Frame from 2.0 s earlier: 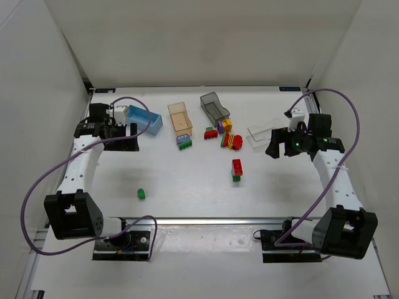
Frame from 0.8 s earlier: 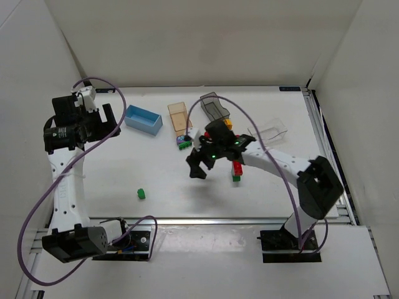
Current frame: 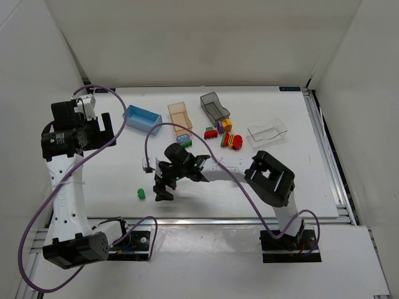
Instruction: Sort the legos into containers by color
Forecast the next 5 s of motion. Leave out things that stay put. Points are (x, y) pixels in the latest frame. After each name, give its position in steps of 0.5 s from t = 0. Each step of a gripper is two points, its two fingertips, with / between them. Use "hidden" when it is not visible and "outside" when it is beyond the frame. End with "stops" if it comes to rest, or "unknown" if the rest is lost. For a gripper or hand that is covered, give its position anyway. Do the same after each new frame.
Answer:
small green brick: (142, 194) (142, 194) (142, 194) (142, 194) (142, 193) (146, 190) (165, 123) (154, 104) hidden hidden hidden
robot's left gripper: (90, 143)/(114, 139) (90, 143)/(114, 140) (90, 143)/(114, 140) (90, 144)/(114, 140) (91, 144)/(114, 141) (93, 145)/(116, 141) (102, 138)/(123, 133) (103, 133)/(123, 128) (102, 134)/(123, 129) (101, 132)/(122, 127) (107, 131)/(127, 127)
robot's right gripper: (155, 200)/(154, 181) (147, 204)/(144, 185) (144, 204)/(140, 186) (143, 201)/(140, 189) (141, 199)/(139, 190) (146, 194)/(145, 188) (172, 121)/(175, 116) (150, 110)/(154, 106) (147, 121)/(151, 118) (147, 118)/(151, 114) (172, 104)/(176, 100)

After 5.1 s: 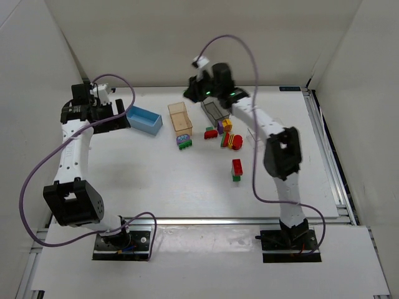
robot's left gripper: (110, 130)/(129, 125) (135, 115)/(155, 116) (138, 112)/(158, 115) (137, 112)/(157, 115) (139, 114)/(158, 116) (149, 113)/(167, 119) (188, 127)/(200, 139) (219, 138)/(229, 154) (162, 125)/(182, 130) (139, 122)/(160, 122) (135, 123)/(156, 123)
robot's right gripper: (184, 95)/(189, 92) (247, 112)/(252, 110) (252, 126)/(257, 124) (258, 129)/(263, 128) (258, 131)/(265, 129) (258, 131)/(269, 127) (262, 128)/(273, 123) (265, 151)/(276, 145) (237, 165)/(248, 162) (231, 165)/(242, 164) (232, 165)/(242, 163)

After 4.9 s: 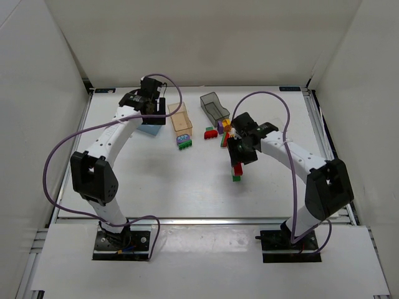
square green brick: (236, 178) (235, 178) (221, 163) (202, 146) (197, 147) (196, 145) (196, 143) (194, 150) (219, 126) (247, 126) (260, 126)
light green brick: (236, 174) (235, 175) (223, 160) (206, 143) (202, 143) (199, 140) (199, 139) (217, 132) (253, 141) (274, 153) (281, 157)
rounded purple brick: (236, 170) (235, 171) (224, 157) (210, 140) (206, 140) (203, 137) (204, 136) (221, 130) (257, 141) (278, 153) (284, 156)
long red brick: (237, 167) (237, 168) (228, 154) (215, 138) (211, 138) (209, 135) (209, 134) (227, 128) (264, 140) (284, 153) (290, 156)
robot's left gripper: (135, 122)/(156, 122) (132, 126)/(153, 126) (165, 136)/(178, 137) (188, 143)/(189, 140) (192, 140)/(191, 139) (196, 142)/(195, 142) (198, 144)/(197, 144) (195, 152)/(195, 152) (217, 125)/(219, 129) (248, 126)/(251, 129) (259, 123)/(263, 127)
robot's right gripper: (232, 166)/(243, 164) (233, 165)/(238, 164) (227, 155)/(232, 154) (214, 133)/(217, 133) (211, 134)/(212, 135) (208, 132)/(210, 132) (208, 130)/(210, 131) (229, 121)/(231, 122) (265, 136)/(269, 136) (285, 152)/(291, 153) (289, 153)/(295, 154)

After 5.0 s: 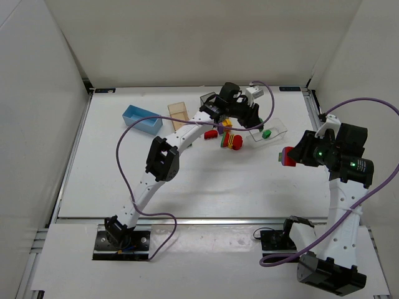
square green brick: (260, 125) (256, 139) (262, 135) stops
light green brick: (281, 157) (281, 157) (265, 145) (233, 122) (225, 123) (221, 124) (221, 123) (222, 124) (222, 127) (220, 127) (218, 127)
rounded purple brick: (284, 156) (284, 156) (269, 144) (239, 120) (230, 121) (226, 121) (226, 121) (227, 122) (228, 124) (225, 125) (223, 124)
long red brick: (290, 156) (289, 156) (276, 144) (244, 118) (236, 118) (232, 119) (232, 119) (234, 120) (234, 122) (231, 122) (229, 122)
robot's left gripper: (259, 123)/(263, 127) (256, 128)/(263, 135) (238, 100)/(244, 105) (218, 116)/(216, 115) (220, 117)/(218, 116) (222, 124)/(220, 123) (220, 126)/(220, 126) (220, 128)/(220, 127) (220, 128)/(218, 128) (222, 119)/(219, 121) (223, 122)/(220, 123)
robot's right gripper: (289, 153)/(295, 154) (289, 153)/(295, 154) (274, 139)/(278, 141) (244, 114)/(246, 115) (233, 116)/(234, 116) (232, 115)/(232, 117) (232, 114)/(233, 115) (234, 115)/(235, 116) (235, 118)/(236, 119) (230, 119)/(230, 120) (229, 118)/(230, 119)

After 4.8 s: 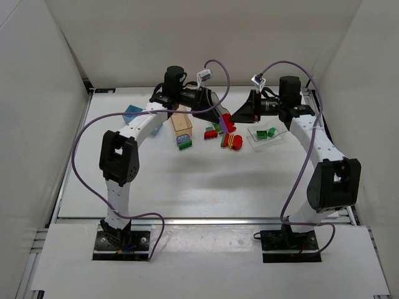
light green brick: (218, 127) (219, 128) (218, 133) (236, 130) (252, 126) hidden (259, 138) (253, 135) (253, 130) stops
rounded purple brick: (223, 125) (224, 124) (237, 121) (258, 134) (272, 148) (277, 154) (276, 155) (268, 143) (243, 120) (230, 115) (224, 117)
long red brick: (229, 122) (229, 122) (242, 119) (265, 133) (279, 147) (284, 153) (283, 154) (274, 142) (249, 119) (235, 113) (229, 113)
robot's left gripper: (222, 121)/(220, 121) (223, 127)/(222, 126) (221, 133)/(220, 132) (230, 119)/(230, 120) (254, 134)/(257, 137) (257, 128)/(260, 132) (257, 128)/(264, 137) (238, 105)/(245, 108) (218, 112)/(216, 108) (224, 114)/(222, 111) (227, 115)/(226, 114)
robot's right gripper: (229, 118)/(230, 119) (229, 117)/(230, 118) (239, 116)/(240, 117) (270, 127)/(272, 127) (283, 146)/(288, 147) (284, 149)/(288, 150) (283, 151)/(288, 152) (275, 139)/(278, 141) (247, 113)/(248, 115) (231, 110)/(232, 112) (229, 109)/(230, 110)

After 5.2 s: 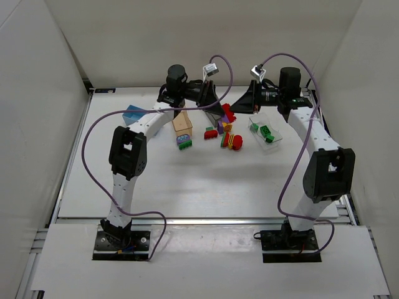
rounded purple brick: (224, 116) (225, 124) (216, 114) (204, 104) (162, 105) (167, 114) (176, 123) (182, 129) stops
long red brick: (229, 113) (245, 111) (256, 113) (259, 122) (258, 125) (258, 123) (257, 121) (243, 111) (224, 102) (219, 106) (214, 115)
robot's left gripper: (226, 115)/(225, 114) (226, 121)/(225, 120) (215, 109)/(215, 108) (202, 96)/(207, 98) (157, 104)/(164, 104) (173, 104)/(180, 105) (170, 110)/(185, 113) (169, 93)/(186, 95) (146, 82)/(164, 82) (143, 90)/(160, 90) (148, 91)/(164, 91)
robot's right gripper: (229, 108)/(230, 110) (245, 106)/(245, 108) (256, 108)/(258, 109) (259, 118)/(261, 119) (258, 122)/(261, 122) (258, 122)/(261, 122) (258, 122)/(260, 122) (243, 102)/(246, 102) (220, 104)/(224, 104) (217, 103)/(224, 101) (216, 117)/(224, 109)

